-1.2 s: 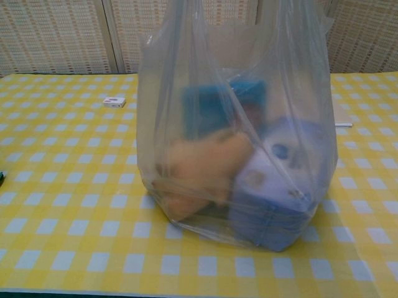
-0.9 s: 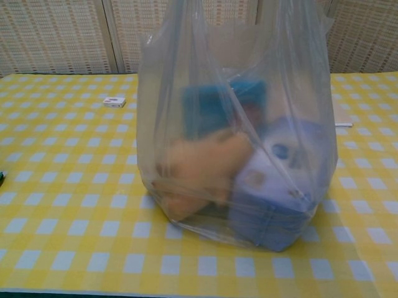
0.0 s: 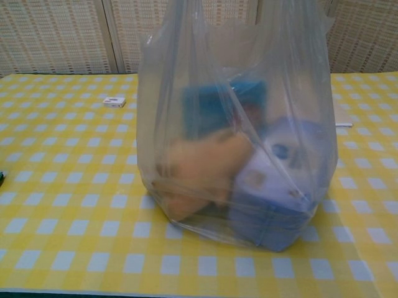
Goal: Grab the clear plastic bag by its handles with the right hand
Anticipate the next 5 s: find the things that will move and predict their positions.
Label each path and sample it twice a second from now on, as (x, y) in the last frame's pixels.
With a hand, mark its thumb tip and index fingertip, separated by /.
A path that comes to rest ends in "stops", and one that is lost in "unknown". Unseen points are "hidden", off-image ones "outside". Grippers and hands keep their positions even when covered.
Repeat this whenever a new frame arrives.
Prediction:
black right robot hand: outside outside outside (337, 11)/(257, 0) (297, 12)/(231, 0) (272, 6)/(215, 0) (253, 6)/(203, 0) (259, 18)/(200, 0) (281, 40)/(209, 3) (289, 56)/(211, 5) (238, 34)/(175, 0)

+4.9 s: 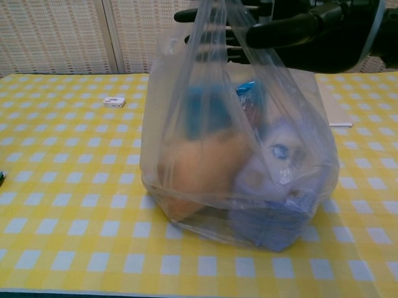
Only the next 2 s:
clear plastic bag: (236, 132) (231, 133) (225, 130) (211, 123) (188, 113)
orange plush toy: (200, 173) (199, 174) (195, 175) (181, 168) (152, 142)
lavender tissue pack: (280, 184) (279, 184) (272, 182) (252, 179) (210, 177)
teal snack packet: (225, 114) (225, 116) (222, 117) (216, 116) (205, 108)
black right robot hand: (248, 37)/(183, 0) (195, 23)/(144, 0) (188, 0)/(136, 0) outside outside

